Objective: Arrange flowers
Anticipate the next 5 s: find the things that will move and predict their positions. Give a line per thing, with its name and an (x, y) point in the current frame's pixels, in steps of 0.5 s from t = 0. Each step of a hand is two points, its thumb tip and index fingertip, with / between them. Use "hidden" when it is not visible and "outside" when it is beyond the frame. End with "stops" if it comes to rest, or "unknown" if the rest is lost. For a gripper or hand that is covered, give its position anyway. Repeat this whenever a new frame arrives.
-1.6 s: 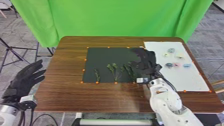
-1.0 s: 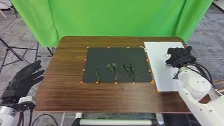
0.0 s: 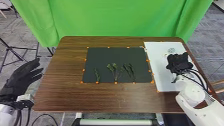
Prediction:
left: (42, 75)/(43, 69) (40, 71)/(41, 65) (38, 68)/(40, 62) (39, 66)/(42, 60) (42, 67)/(44, 60) (42, 67)/(44, 61) (41, 69)/(43, 62) (40, 70)/(43, 64) (39, 72)/(42, 65) (39, 73)/(40, 66) (38, 75)/(39, 68)
right: (167, 68)/(168, 61) (130, 68)/(130, 63) (93, 69)/(91, 64) (80, 71)/(77, 67) (84, 73)/(80, 69) (86, 74)/(82, 69) (88, 75)/(83, 68) (87, 70)/(83, 58) (106, 66)/(105, 52) (141, 65)/(142, 55) (175, 65)/(179, 57)

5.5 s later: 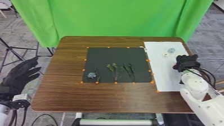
pink flower: (176, 65) hidden hidden hidden hidden hidden hidden hidden hidden hidden (97, 64)
right: (174, 68)/(177, 61) (173, 66)/(175, 60) (146, 55)/(145, 48) (126, 56)/(124, 50) (106, 58)/(104, 52) (95, 60)/(92, 55) (95, 63)/(92, 57) (96, 64)/(93, 57) (108, 62)/(106, 54) (138, 59)/(140, 52) (169, 56)/(174, 49)

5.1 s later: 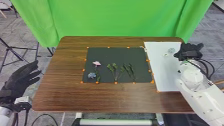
light blue flower: hidden hidden hidden hidden (114, 50) (112, 56) (112, 58) (112, 59) (113, 61) stops
right: (175, 56)/(181, 48) (182, 67)/(187, 59) (182, 67)/(185, 61) (149, 59)/(148, 53) (115, 52)/(112, 45) (112, 58)/(109, 53) (112, 59)/(109, 54) (112, 59)/(109, 51) (112, 58)/(110, 48) (113, 58)/(110, 46) (151, 51)/(153, 41)

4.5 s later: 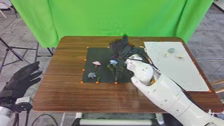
small white flower: (166, 55) hidden (166, 55) (166, 55) hidden hidden hidden (131, 54) hidden hidden hidden
right: (113, 58)/(110, 46) (151, 51)/(153, 41) (164, 55)/(168, 46) (165, 59)/(167, 51) (164, 59)/(165, 51) (163, 58)/(164, 51) (148, 56)/(147, 49) (132, 57)/(129, 49) (120, 63)/(117, 57) (117, 64)/(114, 58) (118, 65)/(114, 58)

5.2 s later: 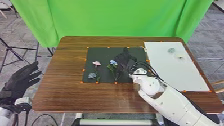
large white flower: (180, 56) hidden hidden hidden hidden hidden (141, 51) (130, 53) (131, 56) (131, 58) (131, 58)
right: (119, 65)/(115, 58) (137, 60)/(136, 52) (155, 55)/(157, 45) (167, 56)/(170, 47) (176, 61)/(179, 54) (171, 58)/(173, 50) (140, 54)/(137, 46) (130, 56)/(125, 49) (131, 58)/(127, 51) (131, 60)/(127, 53) (133, 60)/(129, 50)

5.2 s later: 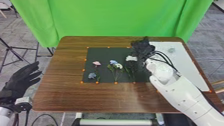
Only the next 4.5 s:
pale blue succulent flower: (171, 50) (171, 50) (171, 50) hidden hidden (163, 53) (148, 65) (142, 70) (141, 71) (140, 72)
right: (137, 57)/(132, 44) (134, 56)/(128, 46) (148, 58)/(148, 44) (159, 57)/(160, 47) (168, 55)/(169, 49) (164, 55)/(164, 48) (149, 67)/(147, 60) (144, 72)/(141, 64) (143, 74)/(140, 66) (143, 75)/(140, 66)

